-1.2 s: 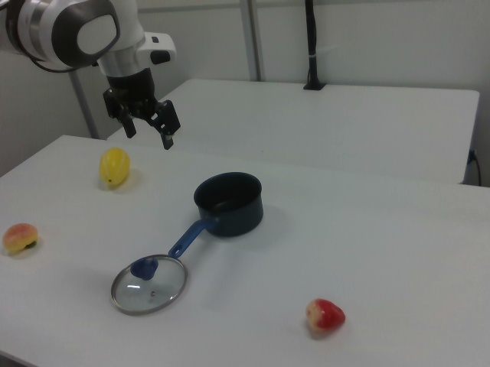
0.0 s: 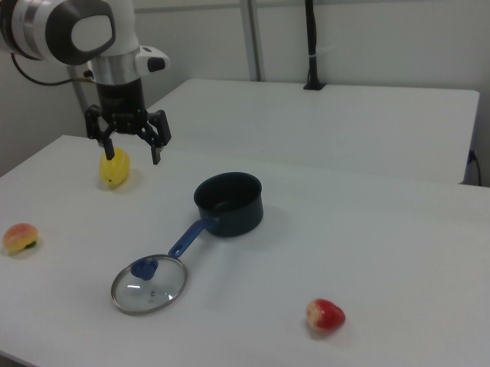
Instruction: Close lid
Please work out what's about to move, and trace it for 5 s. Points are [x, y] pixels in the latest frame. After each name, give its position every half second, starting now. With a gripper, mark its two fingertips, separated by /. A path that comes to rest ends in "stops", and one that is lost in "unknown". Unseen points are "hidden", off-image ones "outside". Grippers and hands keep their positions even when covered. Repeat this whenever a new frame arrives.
glass lid with blue knob: [149, 283] [149, 283] [149, 283] [149, 283] [149, 283] [147, 283] [144, 283] [140, 284] [125, 246] [128, 215] [156, 196]
gripper: [156, 162]/[114, 158] [141, 200]/[97, 199] [137, 240]/[97, 238] [149, 260]/[115, 256] [153, 264]/[121, 260] [160, 271]/[132, 268] [159, 274]/[136, 272] [152, 275]/[129, 273] [134, 238]/[111, 238] [125, 196]/[101, 195] [154, 158]/[131, 157]

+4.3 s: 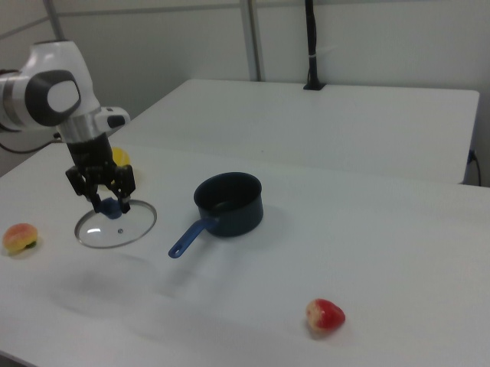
glass lid with blue knob: [116, 222] [144, 204] [173, 186] [200, 169] [209, 175] [218, 180] [223, 186] [224, 188] stops
gripper: [127, 213]/[103, 213] [135, 172]/[111, 172] [179, 153]/[156, 151] [209, 161]/[188, 158] [223, 172]/[202, 169] [226, 173]/[206, 170] [232, 179]/[212, 176] [233, 180]/[212, 178] [240, 177]/[211, 175] [228, 161]/[199, 160] [174, 146]/[142, 141]

